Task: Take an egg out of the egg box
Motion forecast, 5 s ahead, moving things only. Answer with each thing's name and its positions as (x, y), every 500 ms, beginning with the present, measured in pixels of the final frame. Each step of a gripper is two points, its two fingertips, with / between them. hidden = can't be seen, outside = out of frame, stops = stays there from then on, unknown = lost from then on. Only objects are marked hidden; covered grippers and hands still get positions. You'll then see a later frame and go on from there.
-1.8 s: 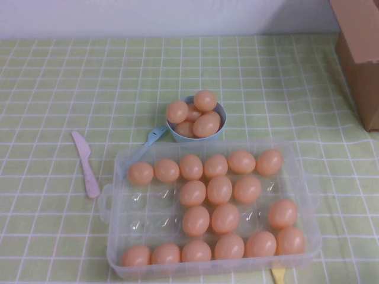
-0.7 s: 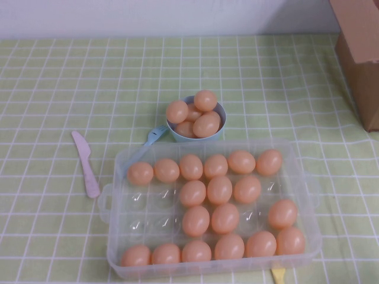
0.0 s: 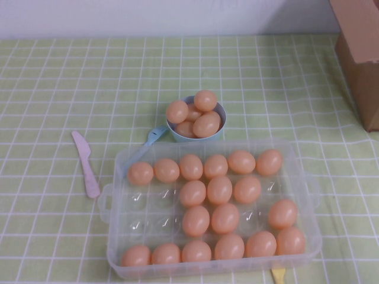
brown egg: (247, 189) (247, 189) (247, 189) (247, 189) (247, 189) (247, 189) (246, 186) (244, 167) (241, 149) (234, 133) (221, 120)
robot's right gripper: outside outside outside (342, 177)/(342, 177) (290, 181)/(290, 181) (261, 184)/(279, 169) (241, 183)/(262, 170) (239, 196)/(259, 182) (241, 195)/(259, 182) (217, 108)/(237, 94) (190, 110)/(206, 97)

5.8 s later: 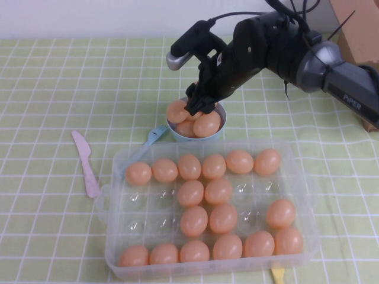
robot's right gripper: (192, 105)/(207, 90) (192, 108)/(207, 94) (189, 108)/(204, 94) (188, 110)/(205, 93) (199, 82)/(206, 76) outside (330, 27)/(330, 27) outside outside outside outside

